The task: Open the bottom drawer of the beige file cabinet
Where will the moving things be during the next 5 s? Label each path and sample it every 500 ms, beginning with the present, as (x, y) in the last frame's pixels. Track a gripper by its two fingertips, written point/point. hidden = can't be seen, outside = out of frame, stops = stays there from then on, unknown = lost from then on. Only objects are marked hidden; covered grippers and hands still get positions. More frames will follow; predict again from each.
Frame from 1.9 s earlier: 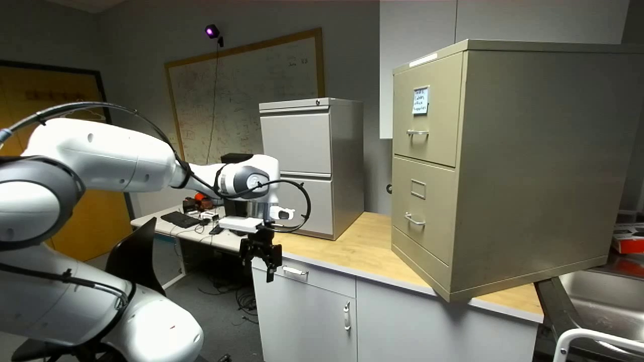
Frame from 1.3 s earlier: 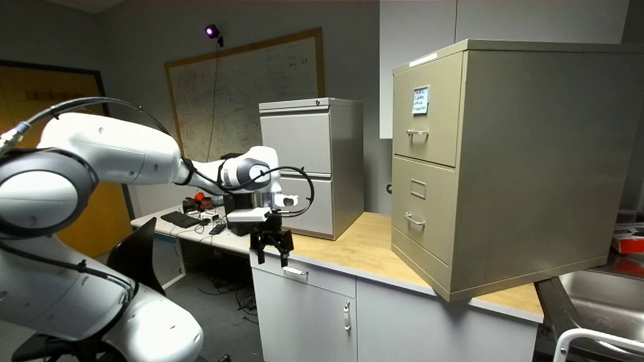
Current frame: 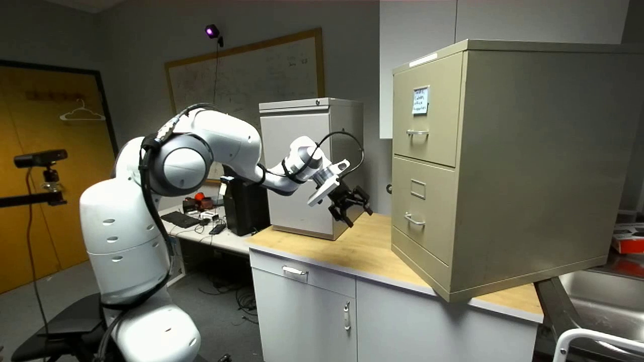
gripper: (371, 214)/(353, 226) (385, 198)/(369, 212) (394, 201)/(378, 215) (403, 200)/(387, 215) (402, 200)/(387, 215) (405, 208)/(390, 222) (414, 211)/(398, 224) (413, 217)/(396, 229) (414, 222)/(396, 232) (413, 221)/(403, 226) (412, 221)/(408, 223)

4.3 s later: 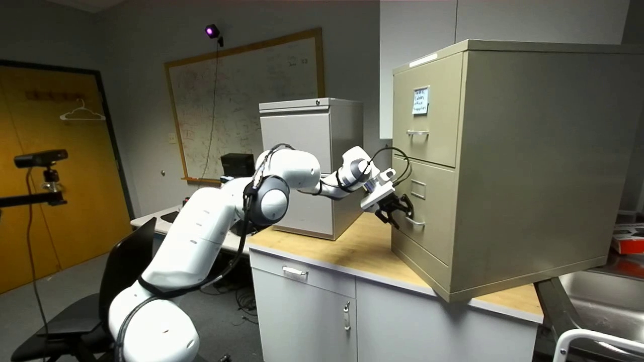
beige file cabinet drawer: (422, 208) (422, 208) (422, 208) (422, 208) (422, 208) (421, 208) (421, 209) (417, 210) (411, 212) (403, 215) (392, 218)
gripper: (413, 221)/(400, 228) (412, 221)/(408, 223) (412, 221)/(408, 223) (411, 221)/(407, 223) (411, 221)/(407, 223) (411, 220)/(407, 223) (410, 220)/(407, 223) (404, 221)/(400, 223) (389, 223)/(386, 225) (370, 227)/(366, 229) (346, 231)/(342, 232)

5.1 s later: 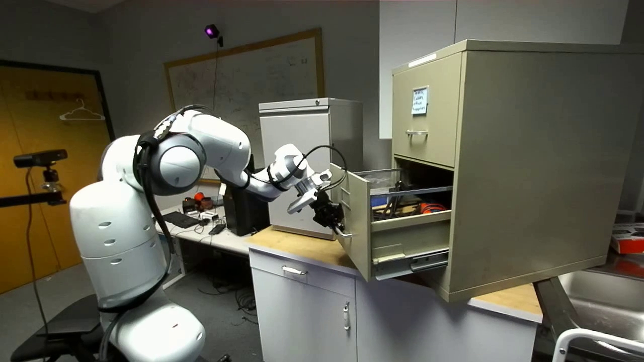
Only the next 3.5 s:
beige file cabinet drawer: (390, 218) (383, 220) (375, 222) (369, 224) (365, 225) stops
gripper: (343, 231)/(340, 233) (330, 233)/(326, 235) (316, 235)/(313, 237) (300, 238)/(291, 244) (290, 240)/(275, 255) stops

